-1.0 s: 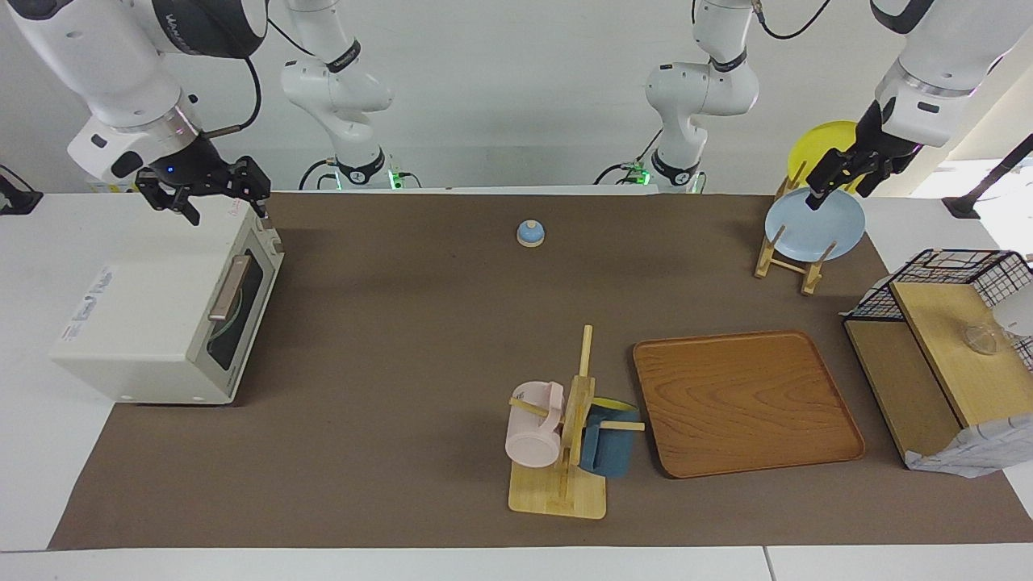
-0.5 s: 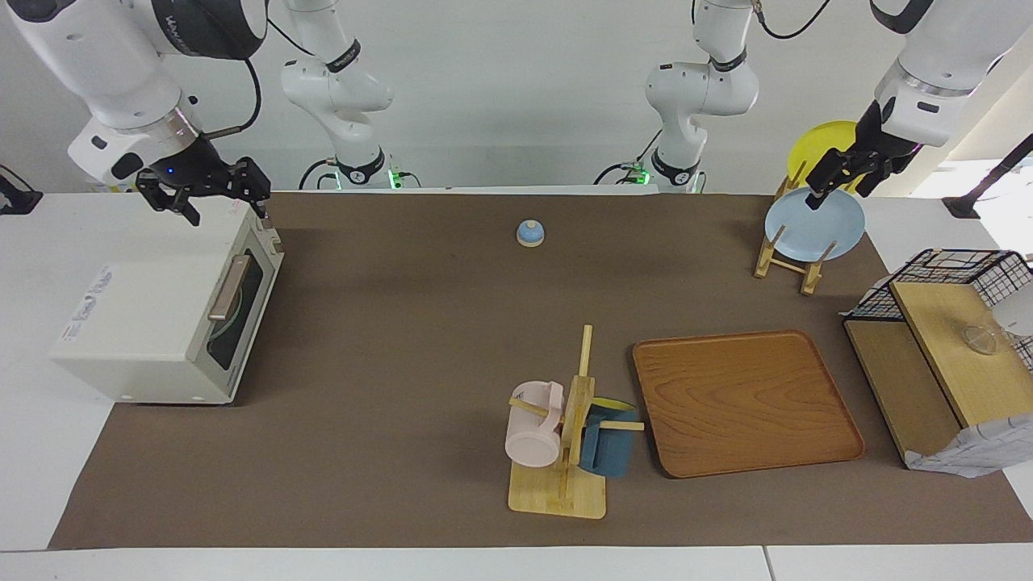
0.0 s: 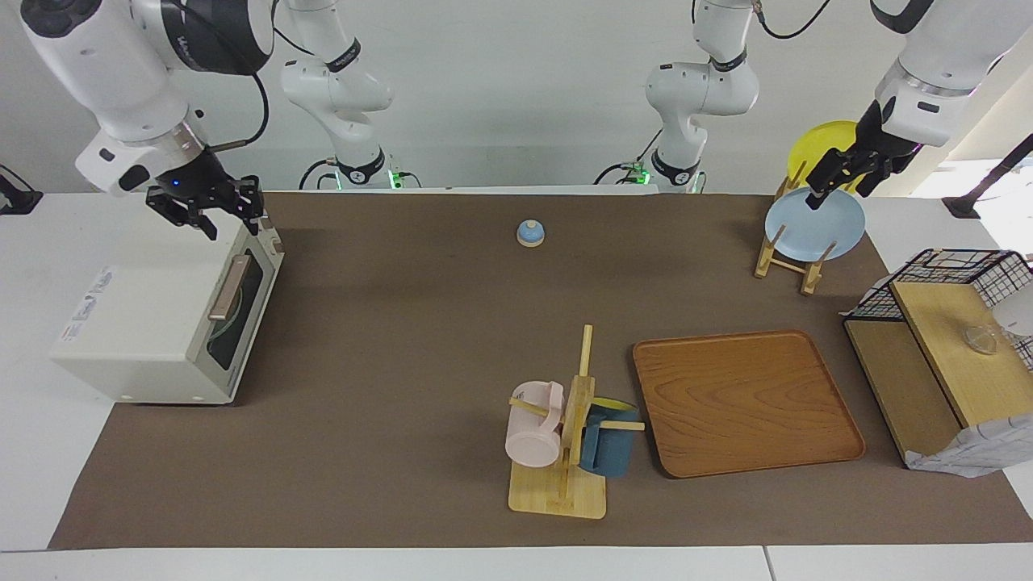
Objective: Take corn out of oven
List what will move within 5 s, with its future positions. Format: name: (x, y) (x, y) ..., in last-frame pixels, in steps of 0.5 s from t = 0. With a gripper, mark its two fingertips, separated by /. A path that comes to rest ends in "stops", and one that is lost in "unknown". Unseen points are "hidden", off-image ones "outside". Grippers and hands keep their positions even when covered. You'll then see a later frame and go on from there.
toaster oven door: (237, 308) (237, 308) (237, 308) (270, 322) (289, 331) stops
pale green plate: hidden hidden hidden (224, 310) (231, 313) (236, 314) (242, 316) (242, 317) (268, 317) (387, 307) (510, 305)
yellow corn cob: hidden hidden hidden (220, 303) (233, 307) (236, 308) (236, 308) (237, 309) (265, 309) (380, 300) (507, 302)
robot's right gripper: (213, 235)/(255, 231) (236, 283)/(236, 283) (234, 286)/(235, 286) (298, 312)/(298, 312) (336, 351)/(337, 351) (307, 335)/(334, 335) (271, 311)/(304, 313) (278, 318)/(300, 317) (300, 314)/(303, 314) (437, 290)/(438, 290) (560, 307)/(561, 308)

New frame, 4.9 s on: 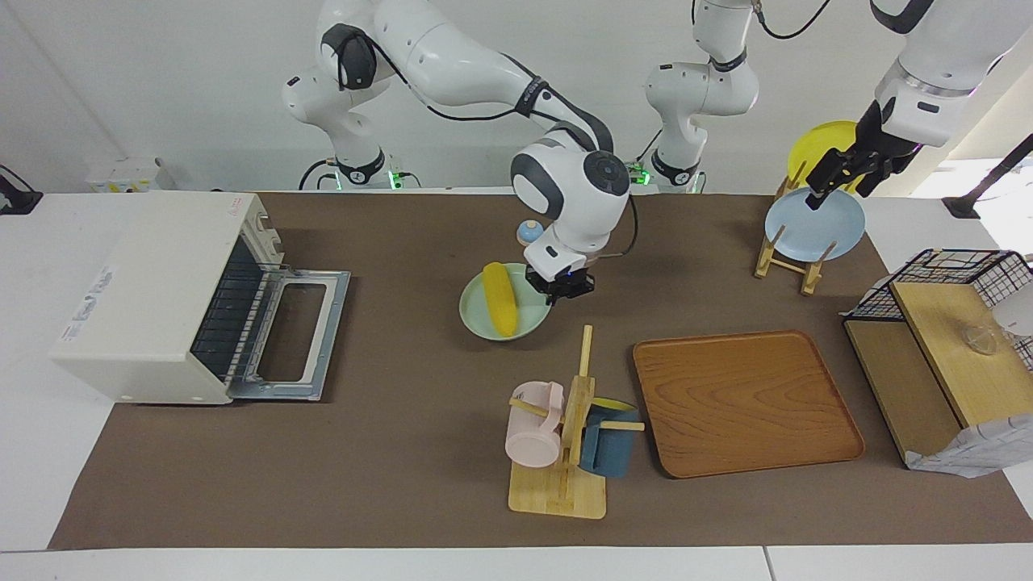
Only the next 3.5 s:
toaster oven door: (292, 332) (292, 332) (292, 332) (292, 332) (292, 332) (291, 331) (260, 317) (240, 309)
pale green plate: (505, 302) (529, 318) stops
yellow corn cob: (500, 299) (531, 316) (531, 317) (532, 317) (602, 340) (738, 390) (746, 398) (746, 399)
robot's left gripper: (816, 205)/(862, 193) (806, 210)/(852, 198) (597, 291)/(638, 280) (516, 323)/(555, 314) (543, 333)/(566, 325) (736, 402)/(762, 397) (772, 330)/(819, 320) (806, 236)/(857, 230)
robot's right gripper: (545, 303)/(546, 303) (567, 319)/(585, 322) (446, 329)/(455, 329) (363, 344)/(364, 344) (344, 343)/(344, 343) (337, 340)/(337, 340) (287, 306)/(287, 306) (241, 282)/(259, 281)

